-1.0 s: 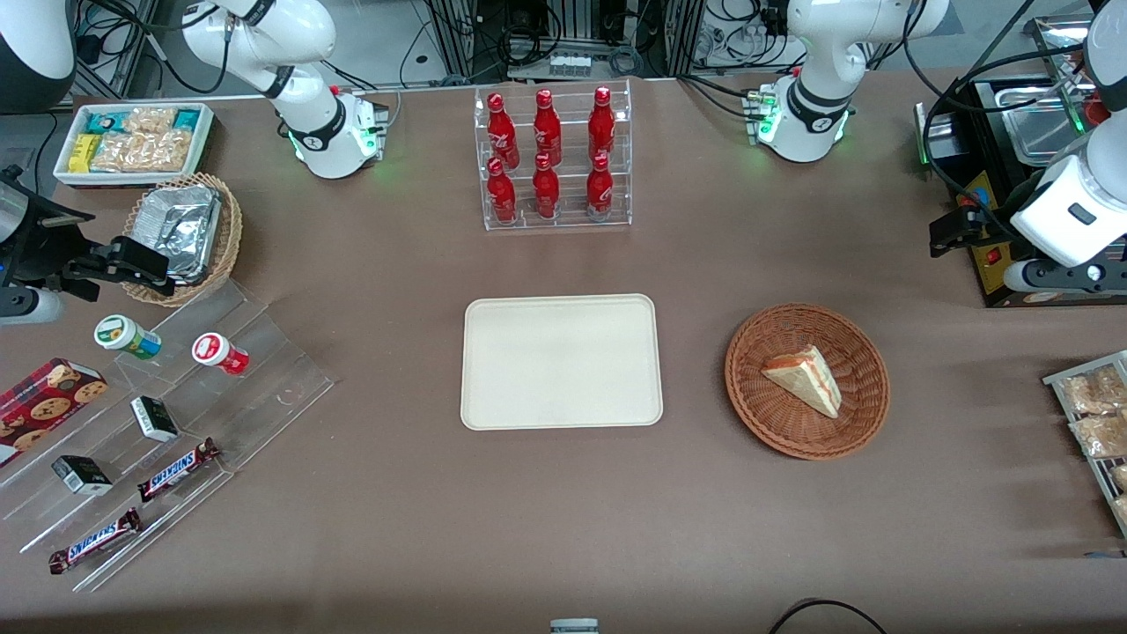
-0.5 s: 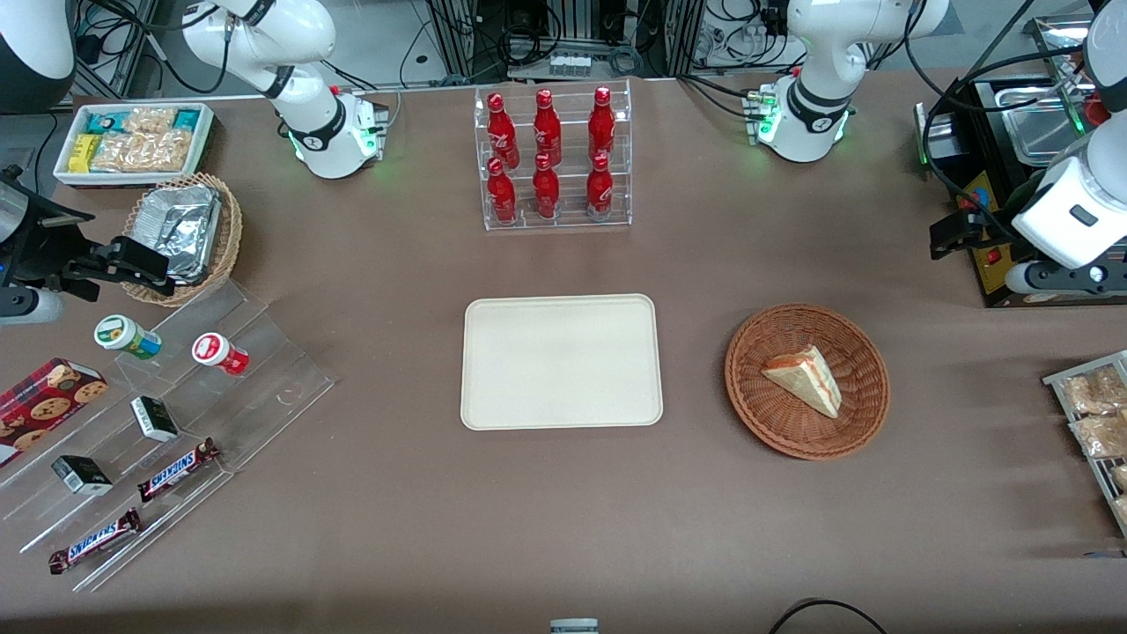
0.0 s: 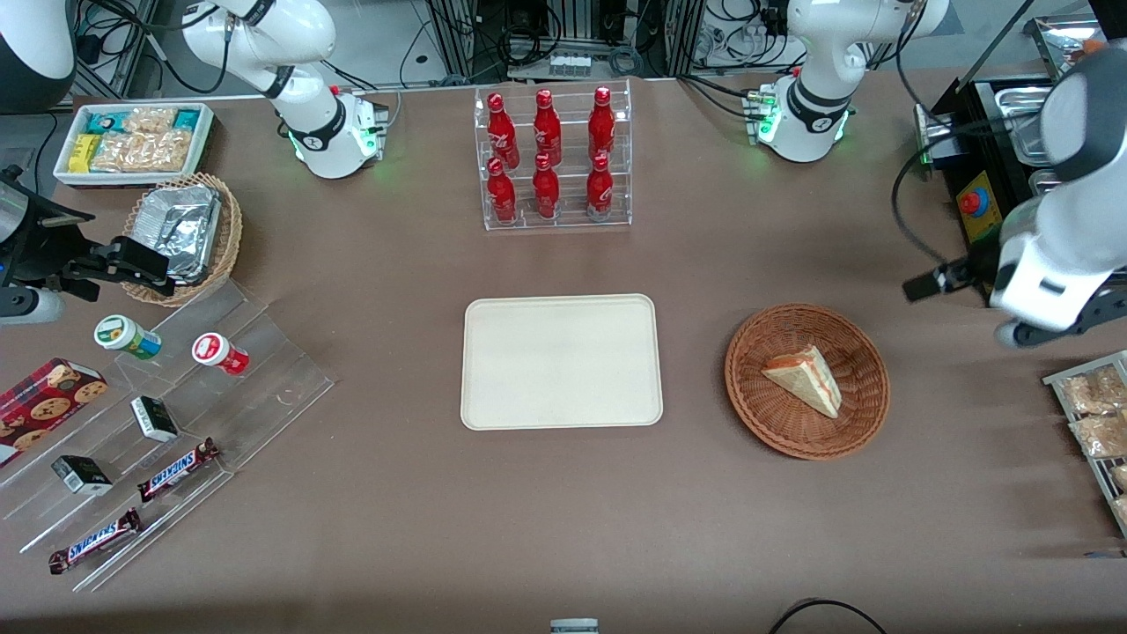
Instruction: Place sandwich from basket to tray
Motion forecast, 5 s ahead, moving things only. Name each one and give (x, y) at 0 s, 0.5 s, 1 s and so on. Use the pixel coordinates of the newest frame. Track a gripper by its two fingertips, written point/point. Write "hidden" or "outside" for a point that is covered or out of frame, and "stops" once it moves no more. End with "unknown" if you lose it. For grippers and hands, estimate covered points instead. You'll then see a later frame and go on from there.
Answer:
triangular sandwich: (805, 379) (805, 379) (805, 379) (805, 379) (805, 379) (805, 379) (800, 376) (783, 364) (766, 352) (712, 352) (645, 355)
gripper: (910, 291)/(972, 270) (859, 372)/(897, 331) (821, 396)/(844, 350) (813, 392)/(835, 349) (807, 387)/(826, 346) (801, 386)/(819, 345) (800, 381)/(810, 359) (826, 370)/(831, 360) (787, 336)/(793, 329) (670, 325)/(678, 321) (593, 338)/(601, 337)

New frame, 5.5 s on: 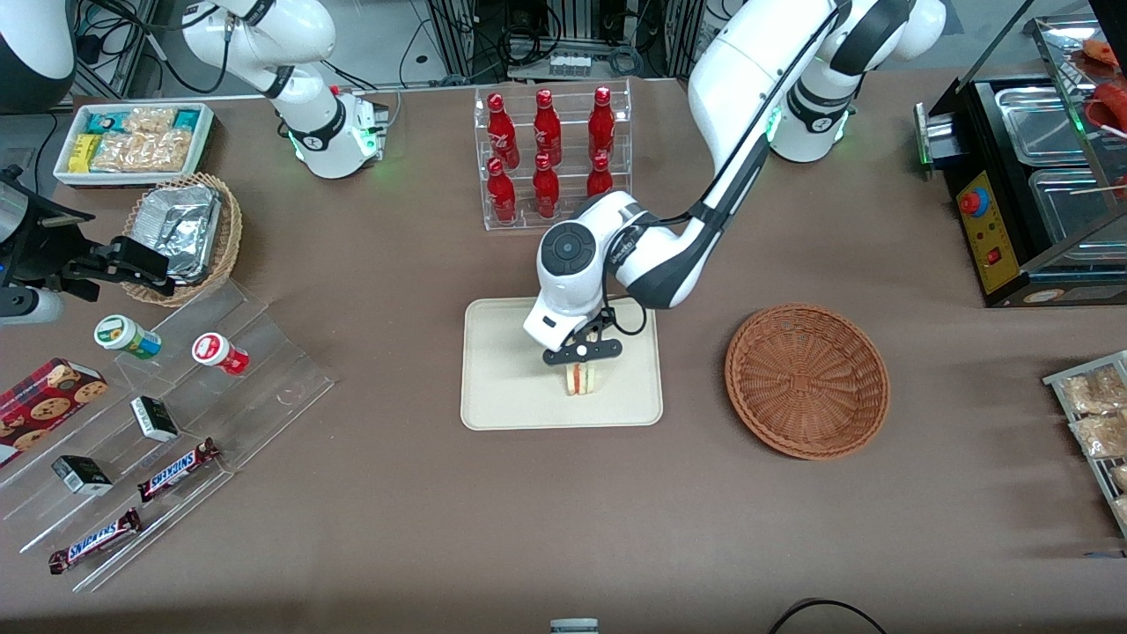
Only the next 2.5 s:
gripper: (575, 338)/(582, 337) (563, 344)/(590, 339) (624, 322)/(680, 305) (769, 275)/(837, 257) (855, 243)/(928, 233) (913, 223)/(986, 219)

